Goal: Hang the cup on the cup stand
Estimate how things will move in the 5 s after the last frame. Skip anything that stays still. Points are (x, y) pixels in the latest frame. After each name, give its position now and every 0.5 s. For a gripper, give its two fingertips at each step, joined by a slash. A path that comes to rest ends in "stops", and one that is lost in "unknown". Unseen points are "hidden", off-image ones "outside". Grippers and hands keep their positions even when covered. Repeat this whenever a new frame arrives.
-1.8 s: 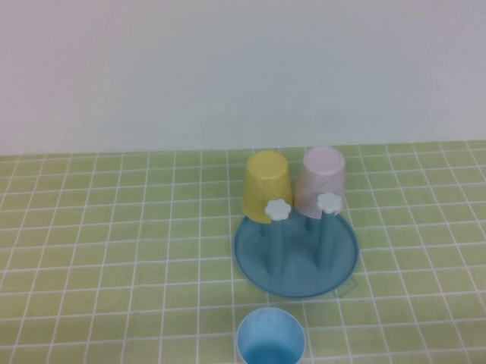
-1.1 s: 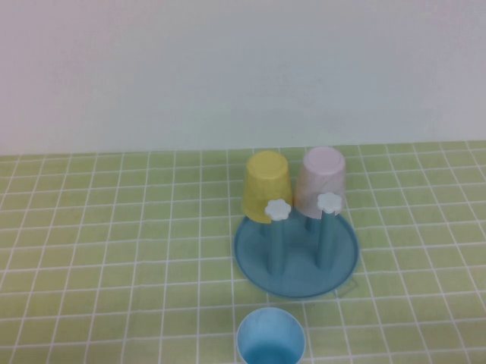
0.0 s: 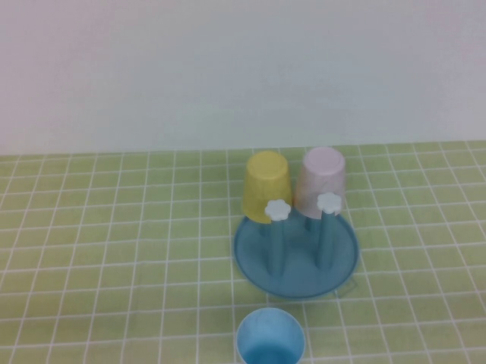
light blue cup: (270, 341) (270, 341) (270, 341) (270, 341) (270, 341) (270, 341) (367, 298) (444, 280) (476, 297) (475, 297) (481, 324)
robot's left gripper: outside outside (10, 326)/(10, 326) (105, 297)/(129, 302) (205, 304)/(226, 310) (231, 318)/(258, 331) (297, 302)/(298, 303) (450, 267)/(452, 267) outside outside (466, 260)/outside

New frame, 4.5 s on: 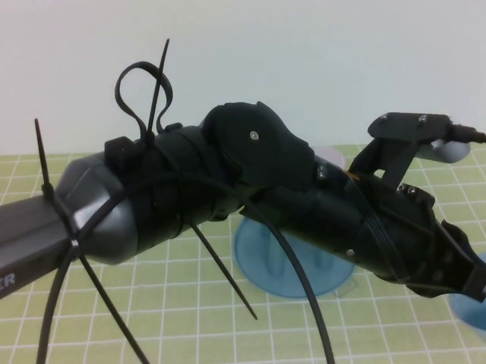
light blue cup: (475, 297) (481, 324) hidden hidden hidden hidden hidden (481, 143) hidden hidden hidden
robot's left gripper: outside (466, 260)/outside outside outside outside outside outside outside outside outside outside

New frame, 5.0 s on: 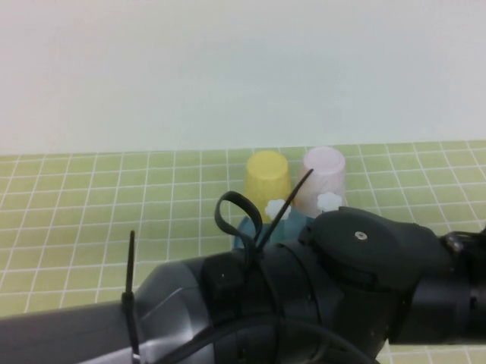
light blue cup: hidden hidden hidden hidden hidden (384, 125) (319, 152) (280, 180) (285, 190) (282, 220) (280, 239)
robot's left gripper: outside outside outside outside (388, 133)/(388, 133) (213, 131)/(214, 131) (140, 129)/(140, 129) (132, 127)/(132, 127) (134, 127)/(135, 127) (135, 127)/(135, 127) (115, 161)/(115, 161)
robot's right gripper: outside outside outside outside outside (428, 74)/(462, 66) (271, 141)/(301, 122) (247, 173)/(275, 152) (256, 183)/(283, 159) (253, 184)/(286, 158) (312, 71)/(321, 68)

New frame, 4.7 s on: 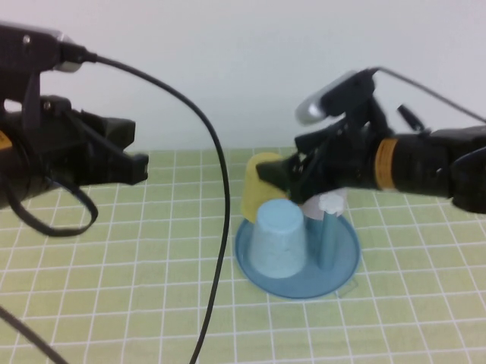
robot's left gripper: (134, 130)/(134, 130) (99, 193)/(99, 193) (44, 251)/(44, 251) (35, 297)/(35, 297) (18, 295)/(18, 296) outside outside outside outside stops
robot's right gripper: (259, 169)/(293, 147) (357, 54)/(358, 53) (473, 235)/(473, 234) outside outside outside outside outside outside outside outside

